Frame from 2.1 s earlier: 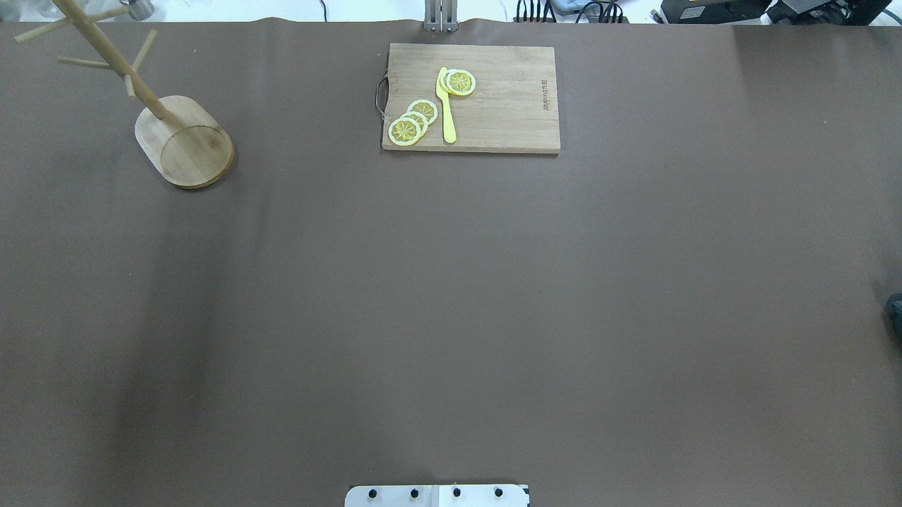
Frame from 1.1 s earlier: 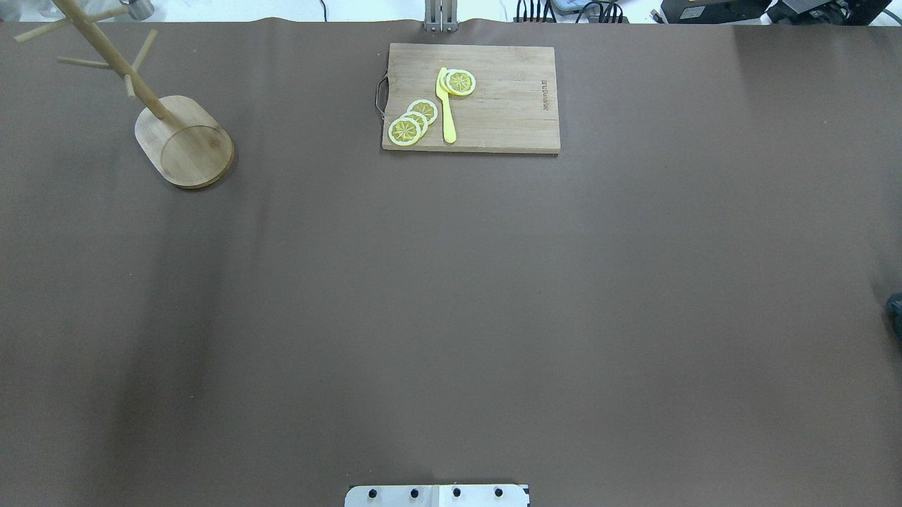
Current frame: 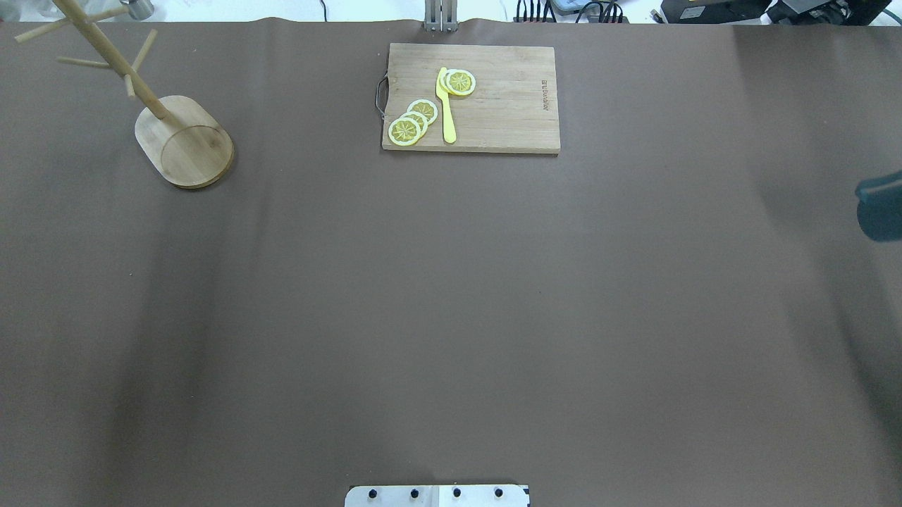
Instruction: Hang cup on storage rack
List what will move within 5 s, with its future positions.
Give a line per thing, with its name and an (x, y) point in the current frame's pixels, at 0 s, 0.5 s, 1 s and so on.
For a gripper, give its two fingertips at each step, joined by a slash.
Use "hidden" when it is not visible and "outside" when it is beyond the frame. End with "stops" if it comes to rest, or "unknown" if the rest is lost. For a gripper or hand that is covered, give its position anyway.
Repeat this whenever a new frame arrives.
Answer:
blue mug: (891, 206) (803, 109) (617, 139) (493, 196) (455, 222) (455, 228) (447, 228) (438, 227) stops
robot's left gripper: outside outside outside outside outside/(25, 139) (96, 131)/(146, 129) (132, 142)/(181, 138) (171, 158)/(221, 156) (284, 194)/(329, 206) (332, 231)/(370, 257) (369, 251)/(406, 280)
robot's right gripper: outside (840, 101)/(842, 102) (636, 133)/(638, 133) (508, 186)/(510, 185) (477, 208)/(479, 207) (474, 212)/(476, 210) (462, 216)/(464, 213) (435, 212)/(463, 191) (472, 140)/(517, 119) (569, 105)/(615, 94) (642, 97)/(687, 90)

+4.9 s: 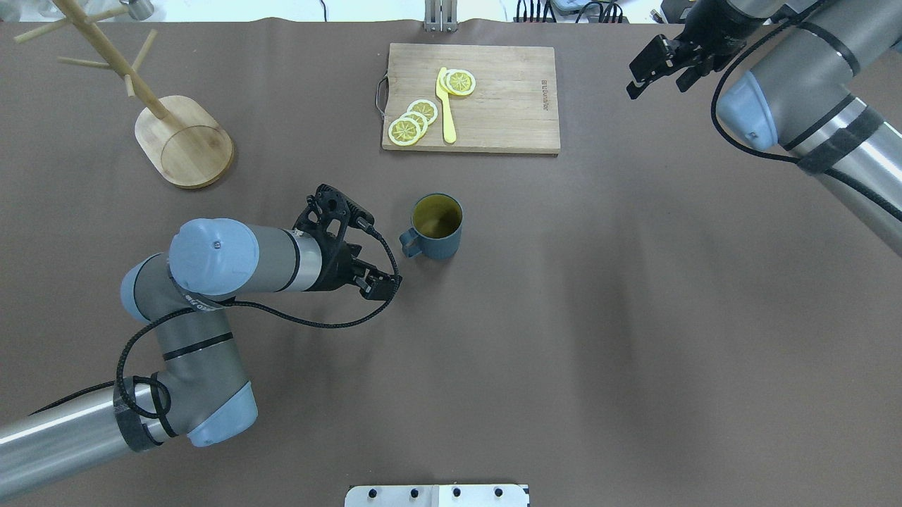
blue mug: (435, 227) (435, 227) (435, 225) (430, 191) (422, 158) (372, 140) (275, 118) (208, 68) (171, 29) (166, 16) (165, 14)
robot's left gripper: (362, 251)/(398, 280) (390, 239)/(426, 266) (398, 237)/(425, 257) (407, 229)/(416, 235) (398, 181)/(407, 185) (344, 170)/(351, 172) (237, 165)/(240, 166) (193, 104)/(190, 98) (166, 71)/(157, 61) (167, 51)/(157, 39) (166, 54)/(158, 43)
robot's right gripper: (630, 97)/(676, 89) (665, 97)/(710, 90) (661, 102)/(707, 94) (661, 104)/(706, 97) (671, 92)/(718, 86) (680, 85)/(727, 78) (679, 82)/(726, 75) (676, 81)/(724, 73) stops

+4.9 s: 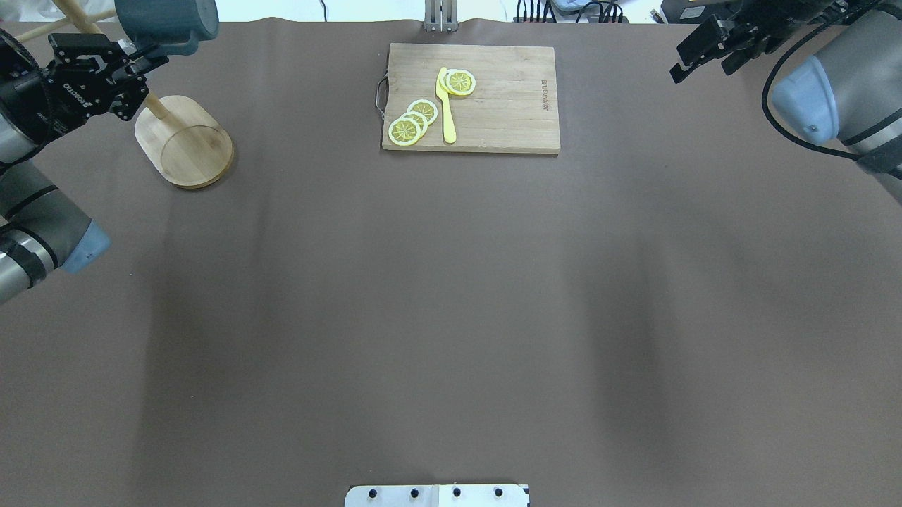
blue mug: (166, 14) (156, 13) (146, 11) (143, 11) (139, 10) (135, 10) (122, 7) (112, 6) (133, 20) (136, 23) (125, 18)
robot's left gripper: (166, 53)/(158, 42) (160, 56)/(152, 45) (149, 48)/(141, 37) (163, 39)/(155, 28) (146, 38)/(139, 27) (135, 46)/(128, 35) (121, 39)/(112, 26) (106, 38)/(96, 25) (133, 48)/(122, 36) (136, 52)/(124, 40) (124, 43)/(112, 31)

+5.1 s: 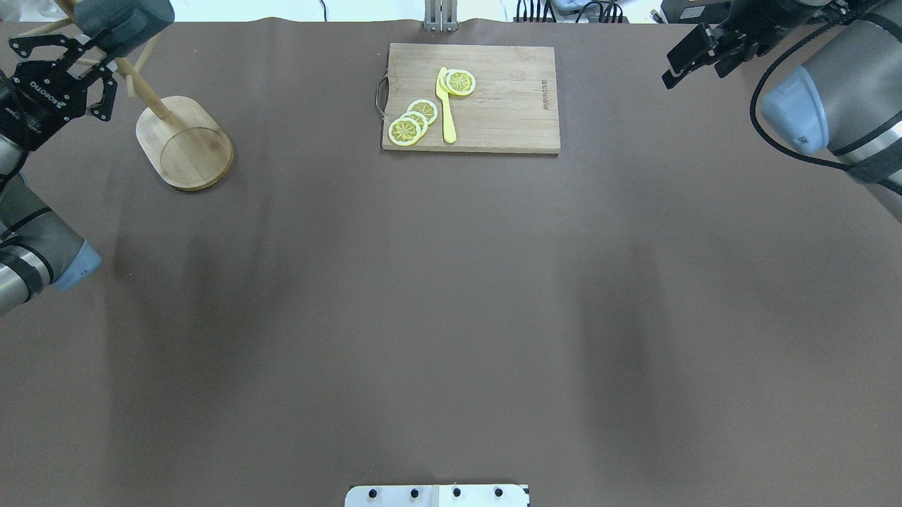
robot's left gripper: (124, 43)/(111, 31) (115, 35)/(101, 23) (114, 35)/(101, 23) (115, 35)/(101, 23) (118, 39)/(96, 21) (124, 48)/(82, 12) (124, 48)/(76, 7) (104, 61)/(43, 12) (81, 73)/(6, 17) (67, 54)/outside outside
robot's right gripper: (662, 85)/(711, 74) (661, 85)/(711, 74) (659, 85)/(708, 74) (659, 84)/(708, 73) (659, 85)/(708, 74) (659, 86)/(708, 75) (658, 87)/(707, 76) (659, 89)/(708, 78) (657, 93)/(706, 81) (654, 100)/(703, 88) (658, 107)/(706, 94)

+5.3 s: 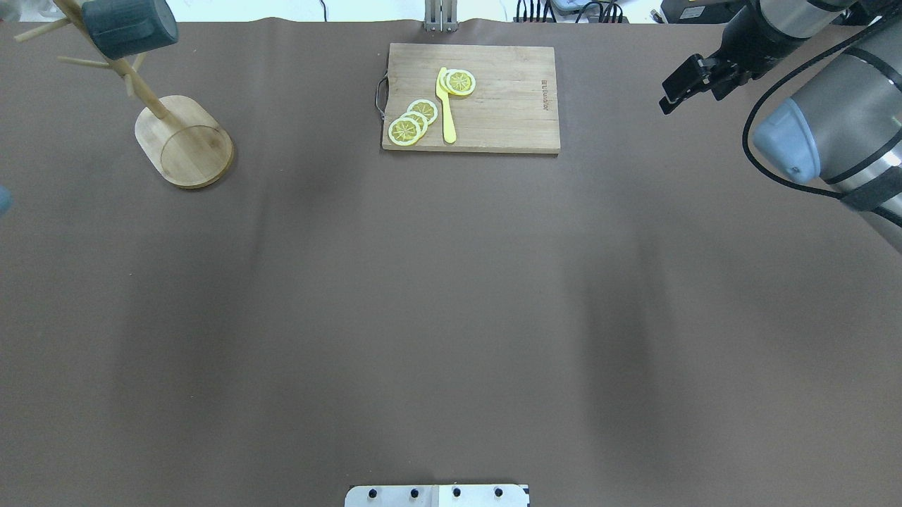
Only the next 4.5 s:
robot's right gripper: (660, 109)/(709, 96) (673, 112)/(722, 100) (755, 114)/(808, 106) (881, 134)/outside outside outside outside outside outside outside

